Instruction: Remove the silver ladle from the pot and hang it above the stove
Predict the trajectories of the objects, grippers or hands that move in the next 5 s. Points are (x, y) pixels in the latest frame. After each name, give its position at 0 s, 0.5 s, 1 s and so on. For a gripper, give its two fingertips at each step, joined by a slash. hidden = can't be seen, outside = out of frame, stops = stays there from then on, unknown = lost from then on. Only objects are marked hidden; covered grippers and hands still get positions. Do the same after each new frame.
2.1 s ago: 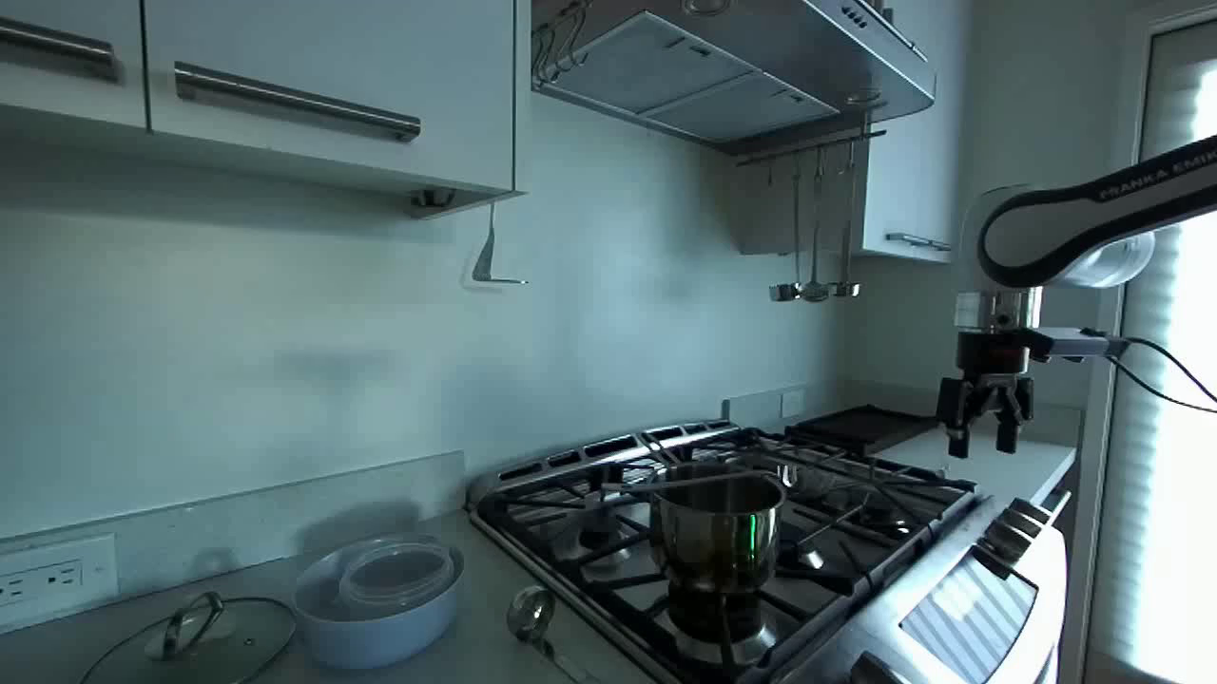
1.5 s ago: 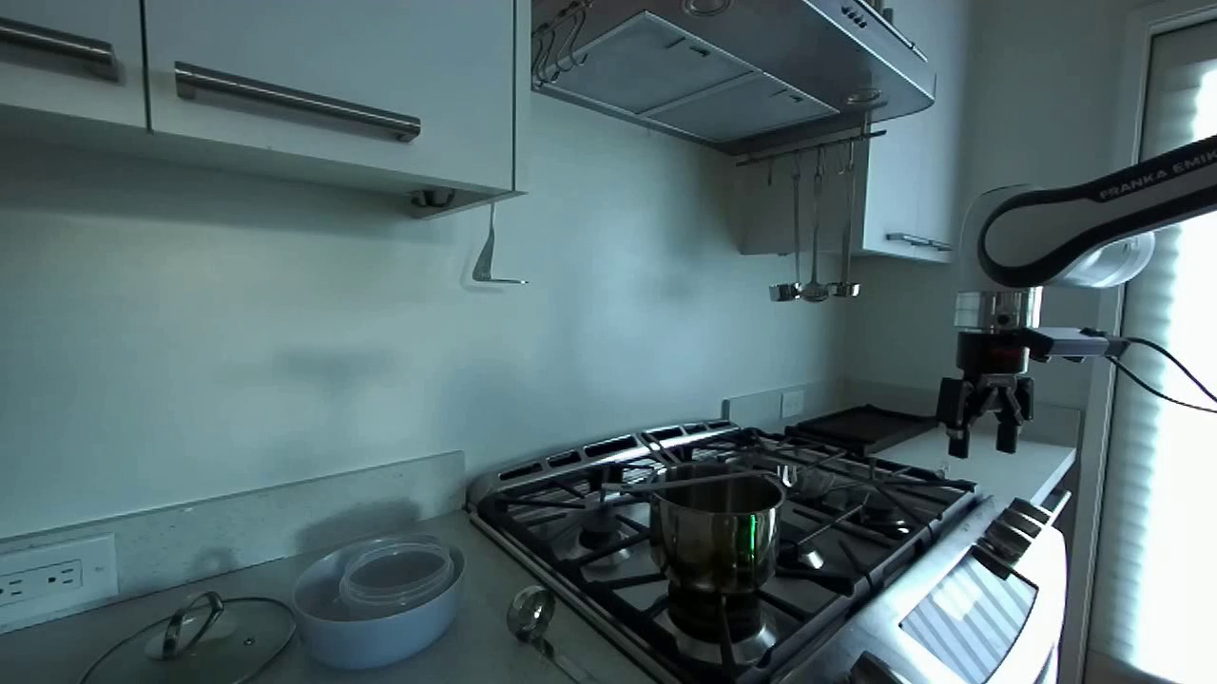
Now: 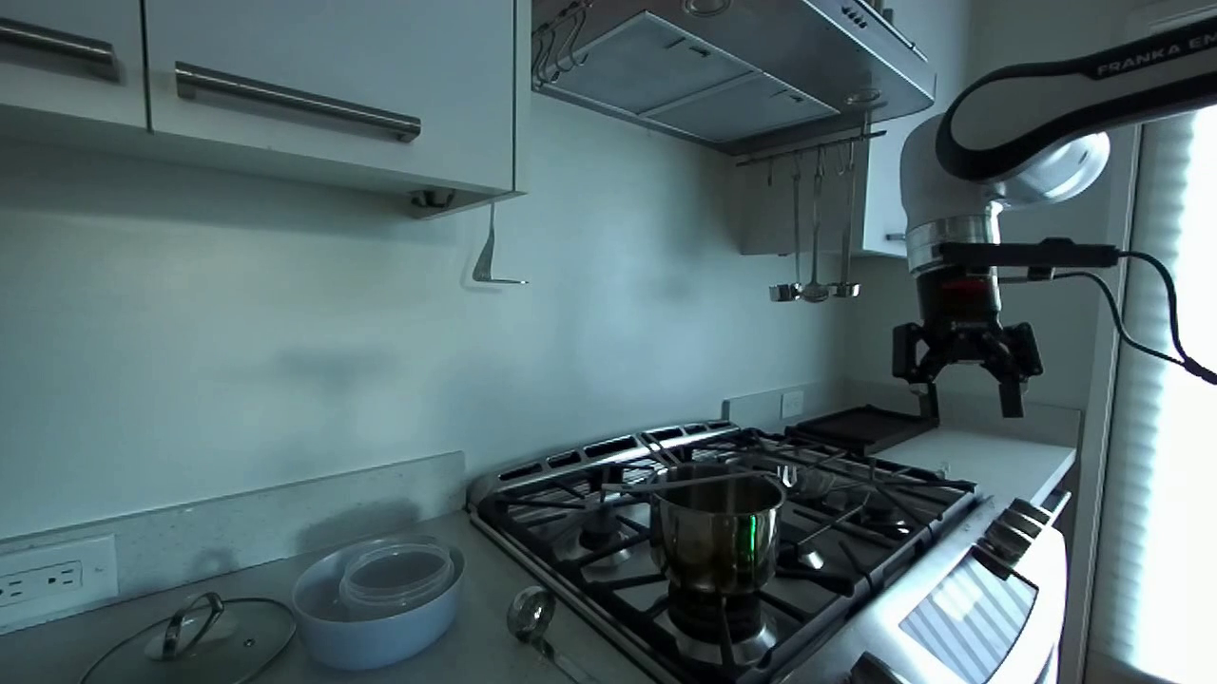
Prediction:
gripper: (1010, 416)/(935, 418) (998, 415)/(919, 416) (908, 421)/(828, 405) (850, 444)/(771, 423) (847, 445)/(769, 424) (847, 445)/(769, 426) (823, 456)/(751, 436) (794, 468)/(729, 449) (773, 479)/(712, 460) (746, 486)/(711, 474) (751, 484)/(698, 466)

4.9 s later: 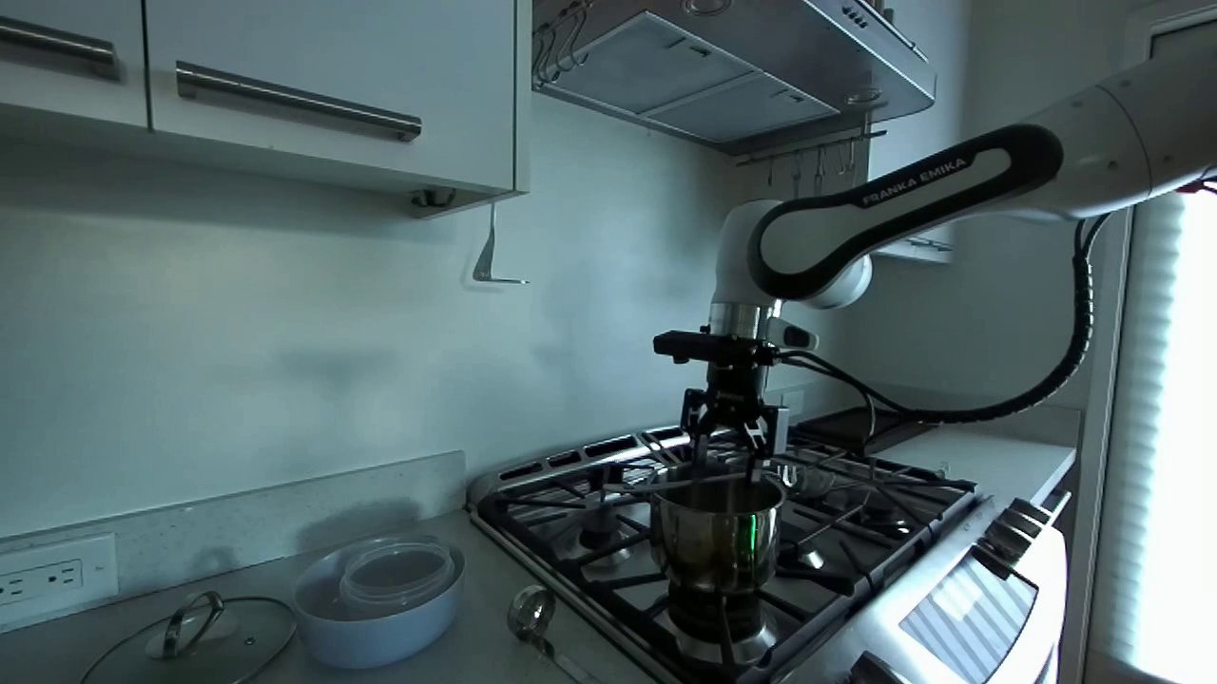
silver pasta ladle: (707, 481) (708, 481) (711, 483) (717, 470) (741, 425) (766, 359) (765, 319) (763, 310) (726, 262) (687, 227) (674, 216)
gripper: (749, 484)/(700, 467) (738, 491)/(700, 478) (723, 490)/(715, 487) (721, 482)/(713, 479) (743, 433)/(736, 430) (764, 366)/(756, 365) (769, 326)/(761, 324) (765, 321)/(756, 319) (721, 262)/(714, 260) (678, 220)/(673, 220) (665, 210)/(661, 209)

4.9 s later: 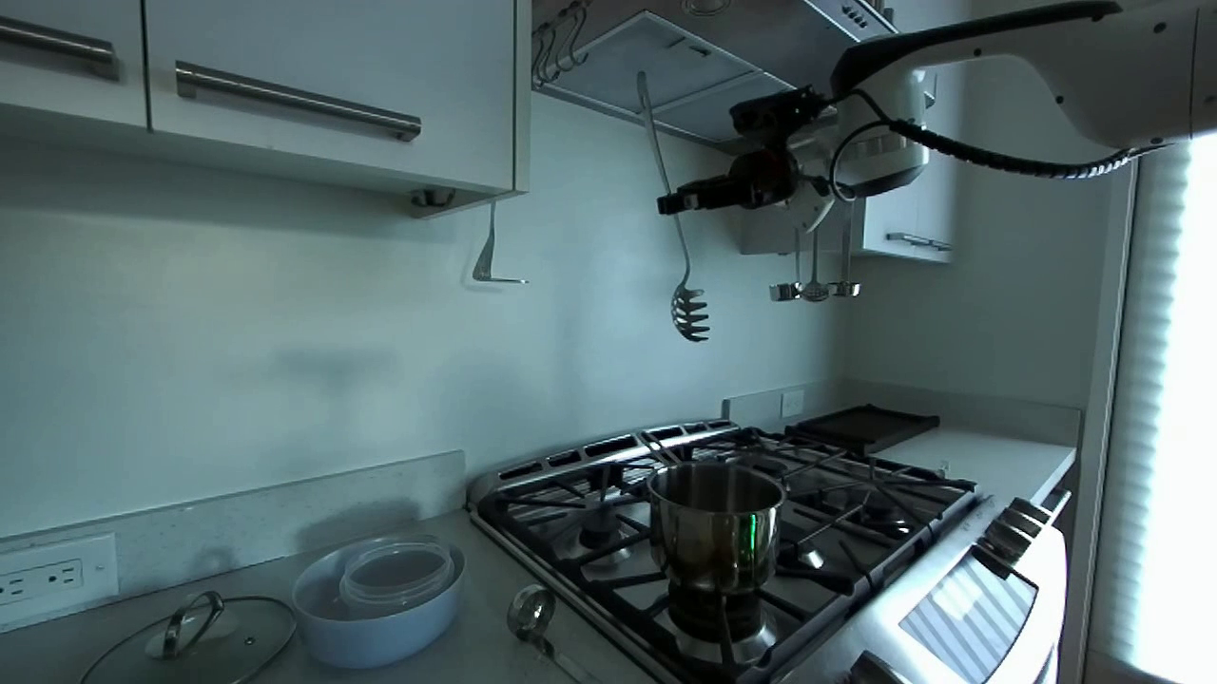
silver pasta ladle: (675, 217) (668, 208) (648, 194) (628, 184) (614, 181) (605, 182) (598, 182) (602, 178) (608, 175) stops
gripper: (665, 210)/(661, 210) (660, 200)/(656, 200) (640, 184)/(636, 185) (617, 172)/(614, 173) (601, 168)/(599, 168) (591, 167)/(588, 168) (583, 168)/(580, 169) (585, 160)/(581, 161) (597, 160)/(593, 161) (608, 164)/(604, 165) (608, 161)/(603, 163)

